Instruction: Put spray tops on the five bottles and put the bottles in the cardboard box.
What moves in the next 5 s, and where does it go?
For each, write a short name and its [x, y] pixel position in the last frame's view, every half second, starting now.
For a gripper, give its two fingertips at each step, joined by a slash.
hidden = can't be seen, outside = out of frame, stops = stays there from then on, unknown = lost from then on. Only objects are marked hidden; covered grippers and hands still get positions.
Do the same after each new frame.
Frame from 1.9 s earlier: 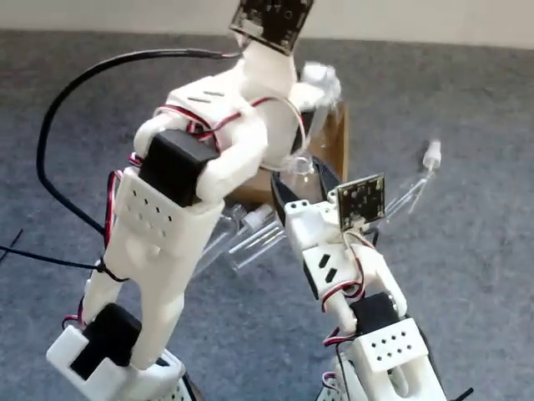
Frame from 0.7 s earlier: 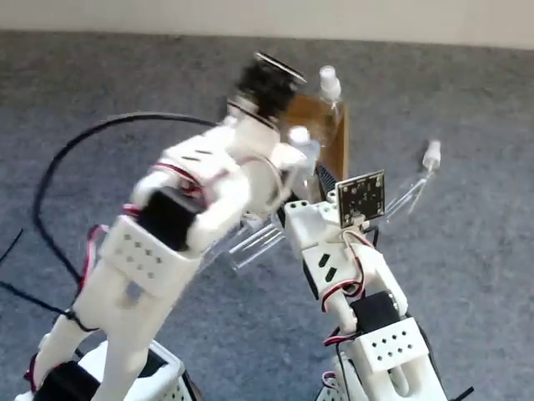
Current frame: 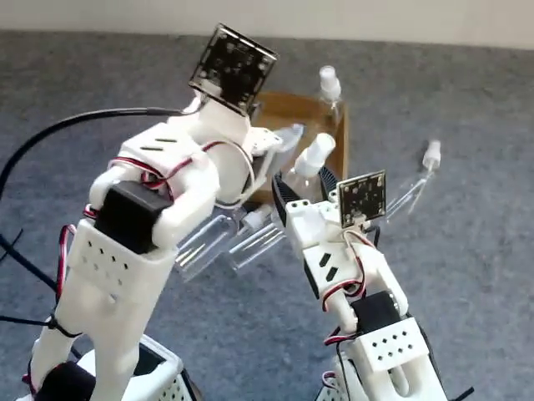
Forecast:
clear bottle with white spray top: [299, 181] [299, 151] [275, 109] [254, 76] [259, 89] [260, 89] [261, 90] stops
left gripper: [255, 107]/[300, 126] [188, 149]/[223, 159] [171, 165]/[201, 172] [162, 173]/[191, 180] [160, 172]/[191, 175] stops
right gripper: [276, 175]/[322, 166] [274, 141]/[321, 136] [251, 95]/[294, 90] [231, 60]/[271, 55] [239, 78]/[277, 72] [239, 77]/[277, 72] [240, 78]/[278, 73] [239, 78]/[281, 73] [237, 78]/[284, 73] [240, 75]/[288, 69] [269, 76]/[316, 71]

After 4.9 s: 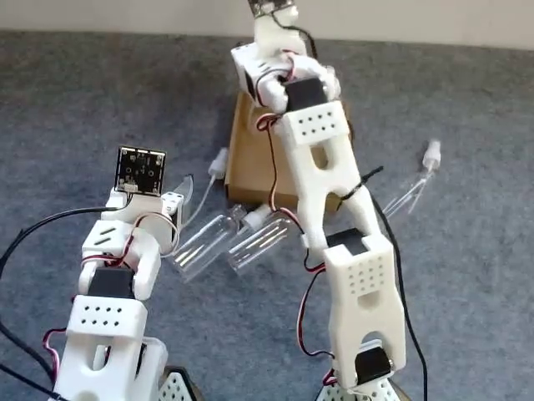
clear plastic bottle: [400, 202] [400, 202] [400, 202] [400, 202] [402, 203] [404, 205] [404, 210] [411, 211] [415, 220] [430, 209] [413, 230]
right gripper: [244, 71]/[292, 65] [370, 95]/[411, 95] [417, 140]/[455, 146] [413, 163]/[449, 172] [410, 173]/[445, 184] [409, 176]/[443, 188] [407, 184]/[438, 195] [411, 182]/[439, 194] [412, 188]/[440, 198] [424, 175]/[454, 184] [408, 201]/[439, 211]

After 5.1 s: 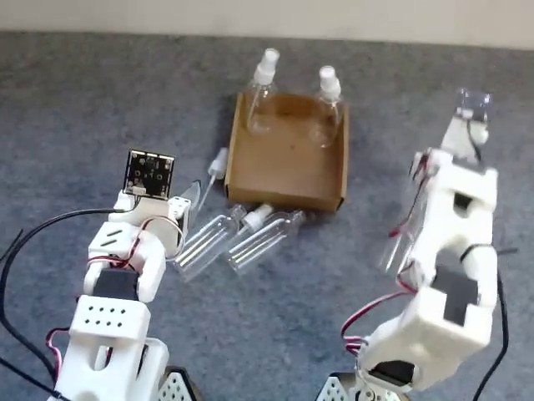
clear plastic bottle: [407, 236] [409, 267] [407, 276] [405, 282] [403, 286] [400, 290] [425, 286] [474, 272] [473, 257] [458, 230] [460, 216]
white spray top with tube: hidden hidden [414, 214] [411, 217] [406, 217] [401, 219] [420, 216] [460, 207] [459, 207] [446, 178] [459, 149]
left gripper: [168, 176]/[199, 180] [168, 176]/[199, 180] [168, 176]/[199, 180] [168, 176]/[199, 180] [168, 176]/[199, 180] [174, 179]/[206, 186] [225, 189]/[253, 204] [301, 199]/[320, 219] [298, 200]/[318, 219] [245, 197]/[270, 211] [238, 192]/[265, 205]
right gripper: [404, 209]/[434, 219] [396, 243]/[428, 251] [393, 254]/[426, 260] [391, 265]/[423, 271] [387, 276]/[420, 280] [384, 288]/[418, 291] [406, 289]/[440, 289] [455, 272]/[489, 267] [453, 257]/[488, 251] [438, 221]/[474, 217] [443, 193]/[480, 193]

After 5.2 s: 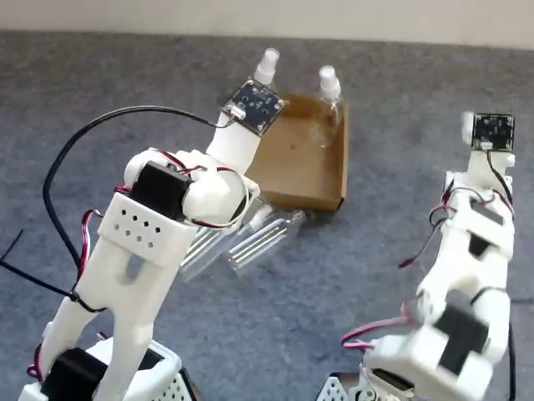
clear plastic bottle: [461, 213] [453, 194] [434, 175] [380, 158] [346, 157] [283, 163] [234, 163] [235, 180] [247, 184] [251, 188] [254, 195]
white spray top with tube: [469, 136] [476, 104] [472, 75] [422, 71] [376, 106] [287, 96] [228, 94] [232, 123] [249, 140] [252, 145] [252, 152]
left gripper: [235, 190]/[262, 202] [240, 177]/[268, 188] [237, 155]/[265, 166] [210, 115]/[237, 120] [201, 123]/[227, 128] [163, 160]/[195, 167] [181, 184]/[232, 204] [189, 174]/[233, 198] [180, 173]/[223, 188] [182, 180]/[220, 194] [190, 193]/[220, 207]
right gripper: [447, 184]/[484, 185] [444, 158]/[484, 163] [428, 133]/[472, 140] [368, 114]/[418, 119] [333, 115]/[386, 119] [259, 124]/[306, 114] [206, 126]/[248, 114] [201, 132]/[249, 127] [212, 132]/[263, 132] [219, 142]/[266, 141] [224, 155]/[268, 154]

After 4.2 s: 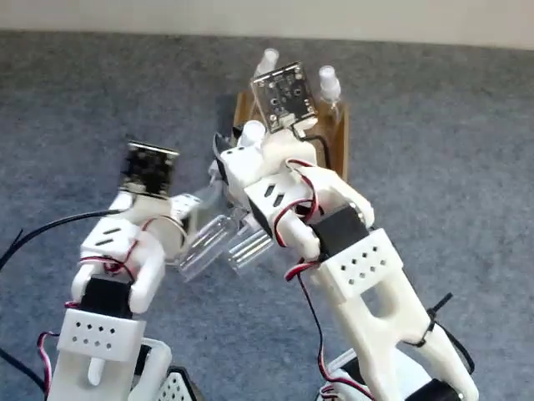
clear plastic bottle: [249, 184] [252, 191] [255, 197] [264, 211] [297, 253] [329, 295] [334, 298] [342, 303] [360, 297] [380, 288] [391, 280]
white spray top with tube: [252, 141] [252, 148] [253, 154] [261, 164] [304, 186] [346, 209] [321, 216] [316, 226] [320, 227] [324, 225] [324, 223]
left gripper: [177, 173]/[219, 185] [185, 185]/[220, 199] [194, 197]/[220, 213] [204, 208]/[225, 226] [225, 211]/[251, 238] [246, 213]/[277, 250] [210, 212]/[231, 236] [185, 209]/[205, 221] [209, 213]/[229, 226] [243, 219]/[263, 235] [269, 224]/[289, 242]
right gripper: [217, 134]/[265, 134] [221, 147]/[267, 146] [225, 160]/[269, 159] [236, 177]/[277, 177] [270, 216]/[310, 216] [305, 255]/[344, 255] [305, 271]/[342, 261] [318, 290]/[352, 279] [337, 290]/[368, 277] [356, 286]/[383, 268] [367, 283]/[392, 262]

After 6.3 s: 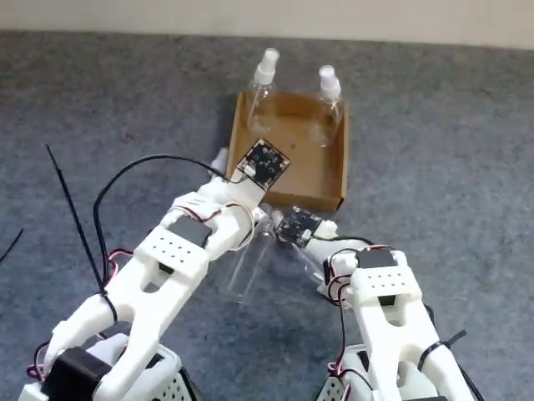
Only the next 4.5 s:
clear plastic bottle: [330, 287] [332, 295] [335, 301] [335, 301] [336, 302] [337, 310] [337, 308] [337, 303] [333, 295] [329, 284]
white spray top with tube: [284, 226] [287, 234] [292, 242] [301, 248] [308, 254] [294, 246] [291, 242] [295, 241] [297, 236] [298, 230]
clear plastic bottle: [250, 262] [248, 264] [246, 265] hidden hidden [234, 267] [234, 267] hidden hidden [234, 267]
left gripper: [247, 222]/[267, 234] [253, 226]/[273, 239] [259, 232]/[279, 244] [270, 241]/[290, 254] [278, 249]/[297, 262] [246, 228]/[265, 241] [245, 224]/[264, 237] [262, 233]/[282, 244] [269, 236]/[288, 248] [272, 236]/[291, 249]
right gripper: [322, 296]/[347, 276] [323, 304]/[349, 285] [323, 310]/[350, 292] [322, 307]/[350, 290] [320, 302]/[349, 286] [316, 307]/[345, 290] [315, 306]/[345, 289] [315, 302]/[345, 286] [313, 296]/[343, 280] [310, 288]/[340, 273]

